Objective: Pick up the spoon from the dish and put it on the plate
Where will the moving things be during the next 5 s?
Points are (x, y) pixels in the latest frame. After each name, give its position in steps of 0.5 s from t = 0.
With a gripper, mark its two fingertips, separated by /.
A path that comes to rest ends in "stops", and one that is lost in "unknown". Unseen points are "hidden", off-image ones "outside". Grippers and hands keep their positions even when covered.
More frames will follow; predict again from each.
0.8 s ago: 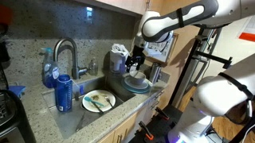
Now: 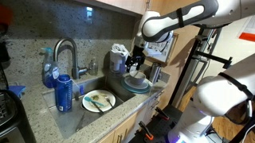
gripper: (136, 70)/(128, 71) (142, 70)/(133, 71) (148, 68)/(140, 68) (150, 65)/(142, 66) (149, 64)/(141, 65) (148, 62)/(141, 64) (148, 62)/(141, 63) (145, 60)/(138, 62) (143, 62)/(136, 64) (142, 62)/(135, 65) (141, 62)/(135, 64)

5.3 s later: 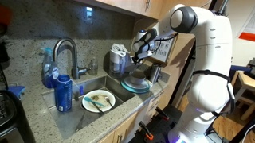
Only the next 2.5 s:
teal spoon with dark handle: (136, 63) (135, 63) (135, 61) (134, 59) (134, 57) (135, 56)
gripper: (139, 63)/(136, 64) (137, 63)/(136, 64) (138, 60)/(136, 61) (139, 58)/(137, 59) (146, 54)/(143, 55) (139, 50)/(137, 51)

